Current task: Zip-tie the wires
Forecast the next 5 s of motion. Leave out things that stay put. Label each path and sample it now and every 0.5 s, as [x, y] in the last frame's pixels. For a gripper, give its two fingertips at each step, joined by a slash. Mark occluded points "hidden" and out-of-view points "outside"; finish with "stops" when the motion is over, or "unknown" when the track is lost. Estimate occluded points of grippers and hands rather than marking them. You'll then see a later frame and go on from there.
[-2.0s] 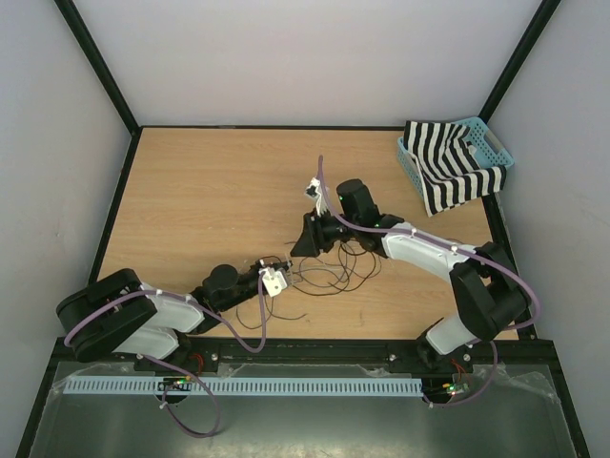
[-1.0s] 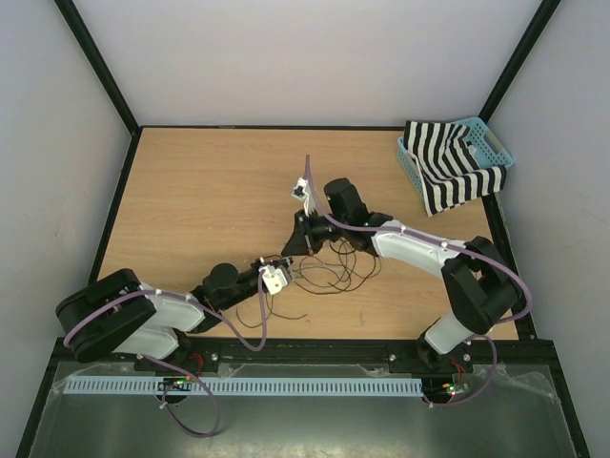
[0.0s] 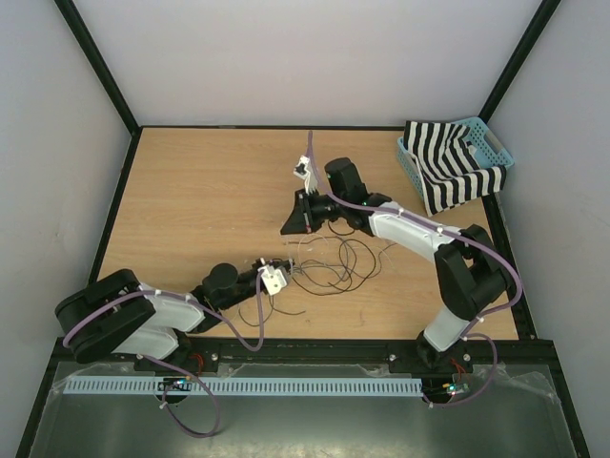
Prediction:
white zip tie: [290, 254] [287, 246] [288, 247] [289, 248] [287, 242] [284, 235] [283, 230] [283, 228] [282, 225] [276, 223] [272, 210]
robot's left gripper: [295, 262]/[296, 262] [295, 256]/[296, 257] [277, 242]/[287, 254] [267, 227]/[281, 241] [282, 239]/[293, 253] [290, 249]/[292, 252] [292, 246]/[293, 248] [291, 248]/[292, 250] [291, 249]/[292, 250] [284, 249]/[284, 249] [284, 233]/[285, 233]
robot's right gripper: [281, 231]/[281, 231] [273, 213]/[273, 213] [282, 226]/[282, 226] [281, 226]/[281, 226] [279, 221]/[279, 221] [277, 220]/[277, 220] [275, 213]/[275, 213] [273, 207]/[273, 207] [273, 201]/[273, 201] [279, 194]/[286, 190] [315, 200]/[335, 184]

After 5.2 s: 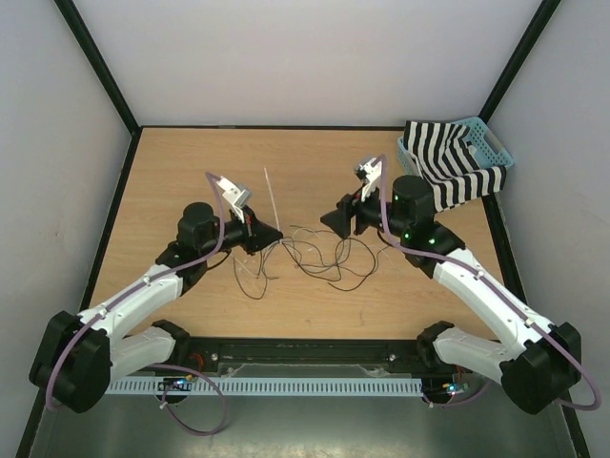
bundle of thin wires: [319, 260] [317, 261] [317, 262] [317, 262] [319, 258] [322, 252] [330, 249] [332, 248] [332, 249] [328, 253] [326, 254]
white zip tie: [273, 202] [266, 205] [265, 206] [265, 206] [261, 206] [257, 205] [253, 206] [251, 205] stops
robot's left gripper: [281, 233]/[282, 233] [275, 235]/[275, 236] [274, 237]/[274, 237] [274, 237]/[274, 237] [270, 235]/[271, 236] [267, 233]/[267, 234] [263, 233]/[264, 234] stops
robot's right gripper: [320, 219]/[335, 205] [316, 223]/[327, 212] [306, 234]/[317, 225] [300, 244]/[308, 236] [314, 231]/[314, 231] [361, 198]/[361, 198] [396, 188]/[396, 188] [407, 193]/[407, 193] [412, 193]/[412, 193] [388, 191]/[402, 189] [321, 234]/[331, 227]

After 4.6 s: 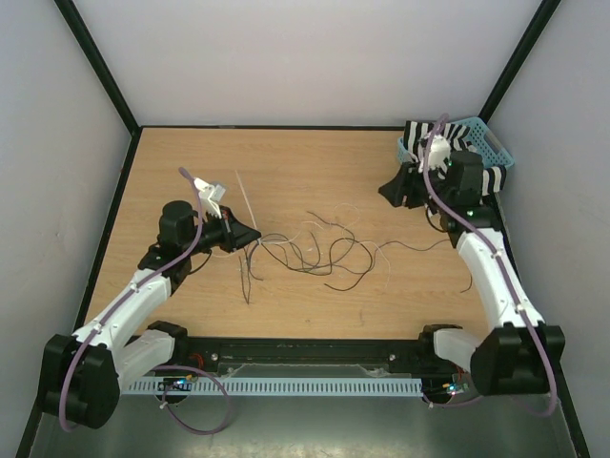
robot's right gripper: [378, 190]/[392, 186] [315, 245]/[324, 238] [295, 257]/[303, 251] [301, 250]/[301, 250] [328, 239]/[328, 239] [341, 235]/[341, 235] [345, 240]/[345, 240] [333, 227]/[344, 220] [288, 255]/[298, 243] [255, 275]/[264, 264] [253, 271]/[263, 260]

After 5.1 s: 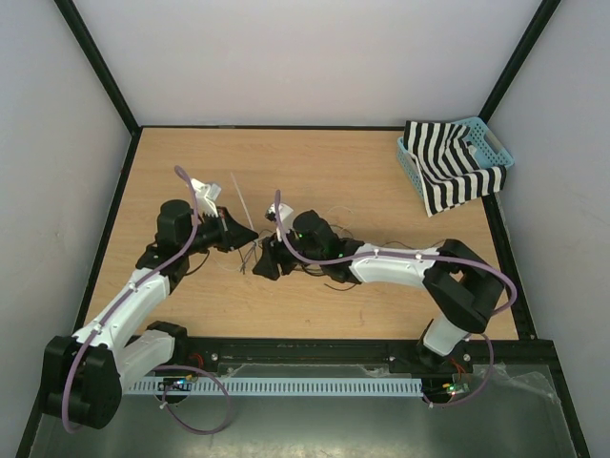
robot's right gripper: [253, 271]/[263, 261] [256, 277]/[256, 277] [261, 307]/[261, 307] [263, 314]/[263, 314] [276, 283]/[288, 265] [308, 227]/[325, 214] [282, 239]/[289, 222] [269, 240]/[272, 228] [278, 236]/[278, 236] [294, 233]/[294, 233] [290, 227]/[302, 210]

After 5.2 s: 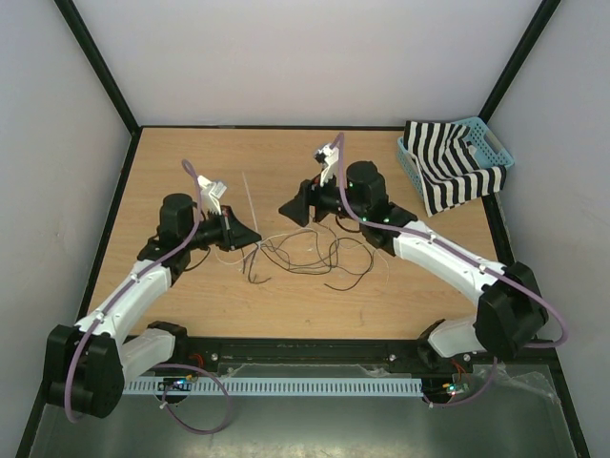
white zip tie: [251, 207] [251, 206] [249, 205] [252, 197] [256, 197] [260, 195] [267, 200] [274, 205] [280, 205] [286, 205] [291, 204]
robot's left gripper: [260, 236]/[260, 236] [260, 235]/[260, 236] [260, 236]/[261, 236] [265, 231]/[265, 232] [271, 239]/[271, 239] [274, 236]/[275, 236] [275, 244]/[275, 244] [284, 242]/[285, 243] [318, 238]/[318, 238] [301, 228]/[301, 228] [292, 226]/[295, 225]
robot's right gripper: [279, 210]/[293, 199] [250, 217]/[260, 212] [248, 215]/[248, 215] [250, 198]/[250, 198] [255, 198]/[255, 198] [257, 193]/[257, 193] [261, 181]/[267, 179] [337, 174]/[364, 162] [372, 189]/[400, 184] [371, 198]/[399, 194] [374, 197]/[404, 193]

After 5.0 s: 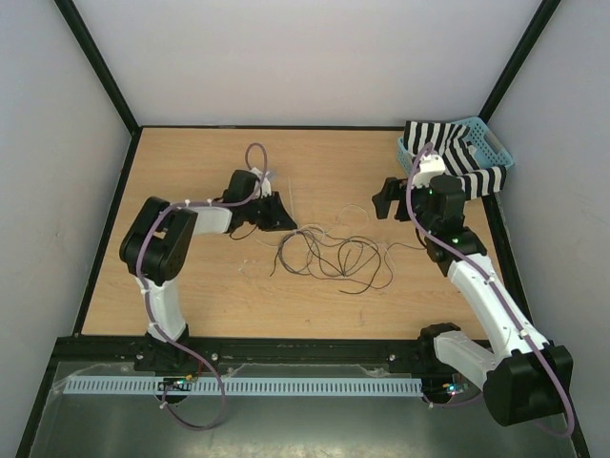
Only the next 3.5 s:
robot's left gripper: [291, 227]/[295, 226] [272, 219]/[288, 215] [221, 206]/[244, 202] [185, 212]/[215, 206] [159, 226]/[188, 212] [176, 225]/[207, 222] [178, 218]/[210, 218] [178, 218]/[210, 218]
robot's right gripper: [374, 198]/[404, 194] [379, 211]/[410, 209] [392, 235]/[423, 236] [395, 218]/[426, 217] [396, 221]/[427, 219] [394, 222]/[426, 219] [389, 220]/[419, 218] [390, 218]/[421, 217]

